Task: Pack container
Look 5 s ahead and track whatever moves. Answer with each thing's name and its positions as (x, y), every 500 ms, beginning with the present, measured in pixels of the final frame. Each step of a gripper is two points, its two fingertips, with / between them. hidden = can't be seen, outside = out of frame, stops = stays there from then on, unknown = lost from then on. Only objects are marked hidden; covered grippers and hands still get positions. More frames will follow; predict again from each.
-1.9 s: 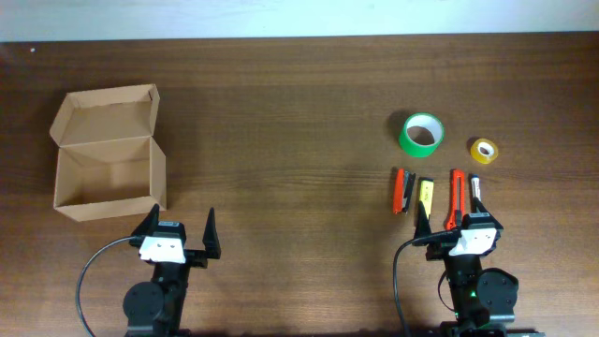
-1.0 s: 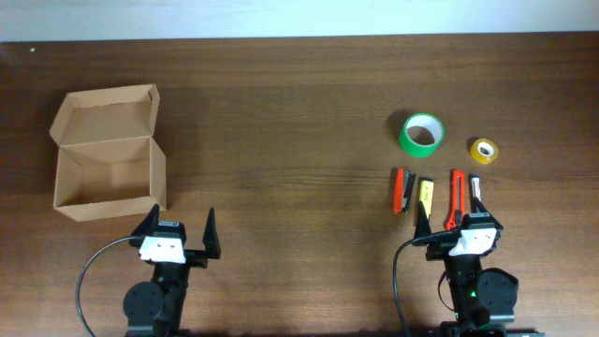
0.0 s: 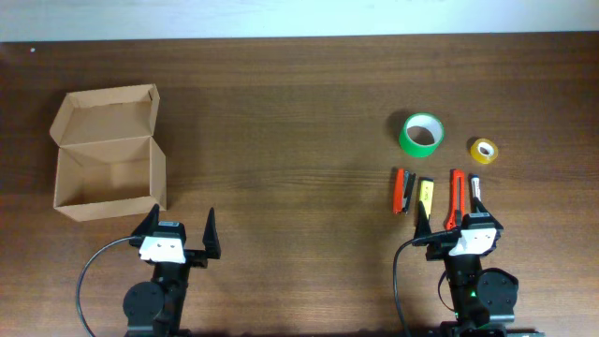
open cardboard box: (109, 153) (109, 153) (109, 153) (109, 153) (109, 153) (109, 153) (107, 153) (131, 124) (205, 78) (278, 32) (305, 62)
robot's left gripper: (159, 207)/(210, 209) (134, 201)/(190, 197) (69, 69)/(144, 65) (114, 87)/(161, 91) (94, 129)/(145, 124) (131, 177)/(171, 172) (157, 181)/(157, 181) (183, 153)/(183, 153) (260, 74)/(260, 74) (325, 78)/(325, 78) (347, 115)/(347, 115)

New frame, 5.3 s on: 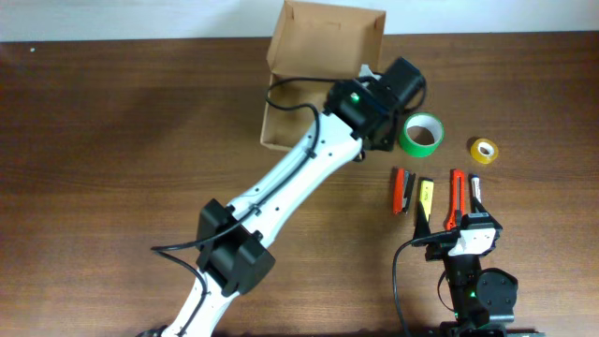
open cardboard box: (322, 80) (325, 98) (324, 113) (324, 122) (323, 126) stops
robot's left gripper: (365, 133)/(365, 133) (369, 141)/(369, 141) (368, 155)/(368, 155) (360, 158)/(371, 158) (357, 150)/(375, 151) (341, 93)/(364, 96) (194, 40)/(225, 39) (94, 137)/(132, 132) (46, 147)/(89, 131) (46, 144)/(93, 127) (47, 143)/(94, 127)
robot's right gripper: (421, 203)/(471, 199) (421, 203)/(471, 199) (421, 203)/(471, 199) (421, 203)/(471, 199) (421, 203)/(471, 199) (421, 203)/(471, 199) (421, 203)/(471, 199) (421, 203)/(471, 199) (421, 203)/(471, 199) (419, 204)/(467, 200) (431, 149)/(484, 148)

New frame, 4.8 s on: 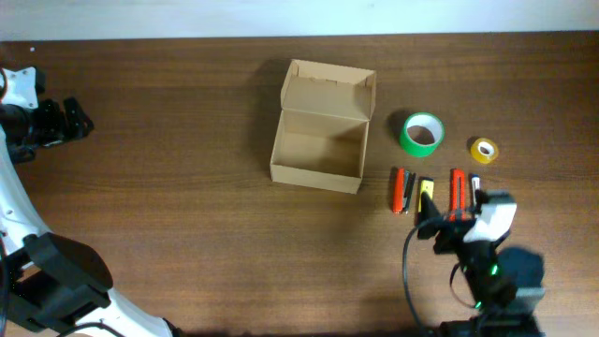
green tape roll: (421, 135) (421, 135) (421, 135) (421, 135) (421, 135) (422, 136) (428, 114) (425, 67) (347, 74) (317, 91) (317, 114)
robot's right gripper: (425, 193)/(474, 191) (441, 74)/(498, 71) (417, 67)/(463, 69) (425, 109)/(465, 114) (430, 130)/(457, 134) (432, 142)/(443, 144) (437, 140)/(438, 141) (450, 50)/(450, 51) (382, 46)/(383, 46) (304, 106)/(306, 106) (332, 109)/(334, 108)

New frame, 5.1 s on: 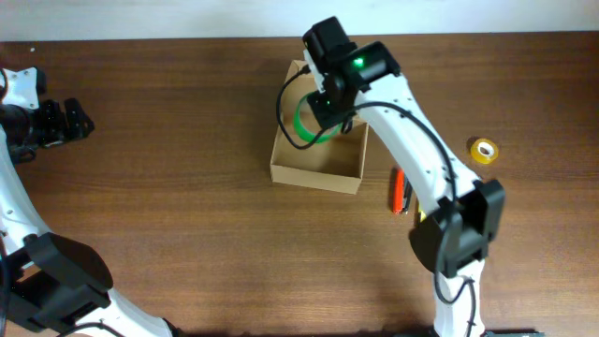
green tape roll: (317, 119) (313, 131) (305, 142) (298, 149) (297, 151) stops
robot's right gripper: (332, 113)/(333, 112) (328, 125)/(329, 125) (320, 136)/(320, 136) (311, 147)/(311, 147) (309, 145)/(309, 145) (303, 148)/(313, 143) (314, 149)/(328, 141) (345, 93)/(369, 79) (473, 113)/(507, 111) (494, 140)/(521, 148) (483, 150)/(508, 159)

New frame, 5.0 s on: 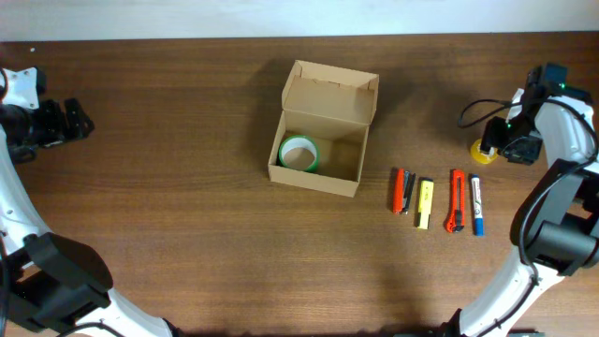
small yellow tape roll: (484, 151) (484, 151) (484, 151) (484, 151) (487, 151) (502, 110) (430, 69) (345, 63) (319, 87) (307, 123) (308, 141)
robot's right gripper: (483, 150)/(508, 159) (495, 147)/(520, 156) (489, 147)/(512, 157) (487, 153)/(503, 160) (493, 156)/(495, 157) (522, 102)/(522, 102) (437, 52)/(438, 52) (342, 62)/(343, 61) (330, 83)/(331, 82) (313, 113)/(313, 113) (316, 133)/(316, 133)

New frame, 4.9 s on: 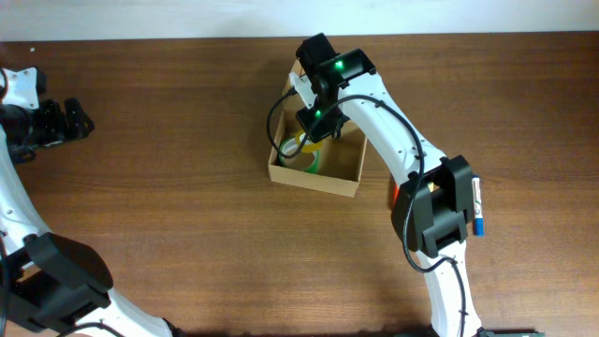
small yellow tape roll: (309, 140) (303, 144) (299, 147) (300, 152) stops
robot's right gripper: (316, 132)/(316, 132) (311, 136)/(311, 136) (307, 139)/(307, 138) (304, 145)/(304, 145) (300, 151)/(309, 145) (308, 136)/(317, 130) (425, 93)/(454, 83) (426, 173)/(449, 179) (399, 182)/(420, 191) (394, 188)/(417, 197) (391, 196)/(415, 202)

